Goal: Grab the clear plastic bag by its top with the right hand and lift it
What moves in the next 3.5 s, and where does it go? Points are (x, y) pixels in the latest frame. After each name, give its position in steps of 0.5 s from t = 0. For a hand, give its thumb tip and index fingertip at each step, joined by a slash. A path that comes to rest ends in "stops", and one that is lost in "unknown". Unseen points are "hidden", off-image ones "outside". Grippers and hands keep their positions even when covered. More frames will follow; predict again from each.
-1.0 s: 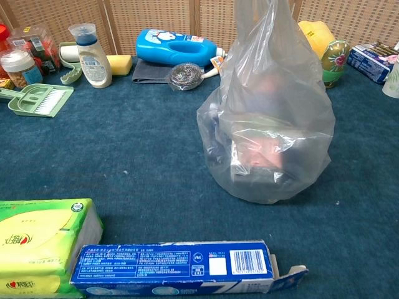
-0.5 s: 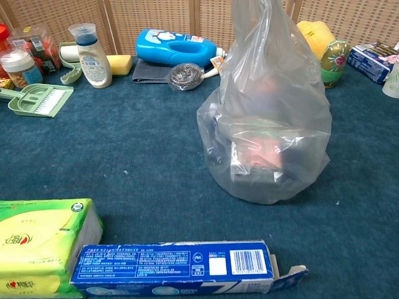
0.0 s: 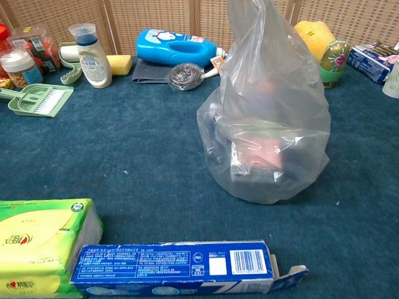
clear plastic bag with items inside: (264, 113) (264, 113) (264, 113) (264, 114) (260, 113) (246, 111) (246, 95) (248, 83)
right robot hand: outside (361, 1)/(336, 17) (303, 3)/(278, 19) (252, 2)/(223, 21) (208, 1)/(174, 19) (171, 6)/(130, 34) outside outside

